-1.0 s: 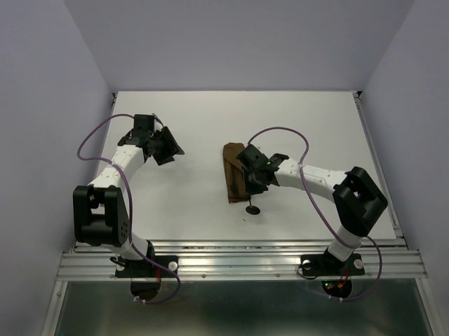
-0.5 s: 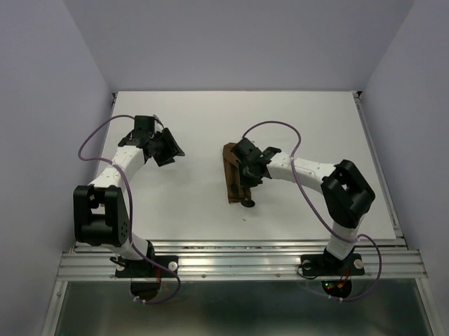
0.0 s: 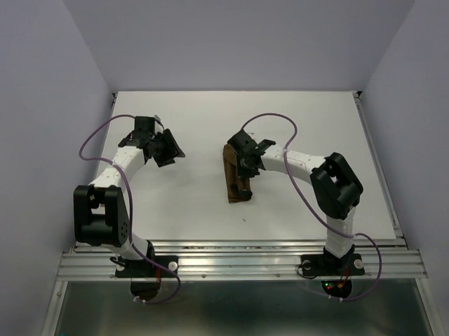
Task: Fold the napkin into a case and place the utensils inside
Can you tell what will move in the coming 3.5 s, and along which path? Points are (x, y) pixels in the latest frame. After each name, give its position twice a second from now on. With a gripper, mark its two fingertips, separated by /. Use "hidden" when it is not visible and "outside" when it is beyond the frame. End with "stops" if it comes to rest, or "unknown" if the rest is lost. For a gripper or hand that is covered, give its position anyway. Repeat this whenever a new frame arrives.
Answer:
black spoon: (244, 181) (245, 181) (245, 181) (244, 181) (242, 176) (241, 173) stops
robot's left gripper: (175, 161)/(184, 155) (175, 164)/(185, 158) (176, 165)/(185, 159) (176, 166)/(185, 161) stops

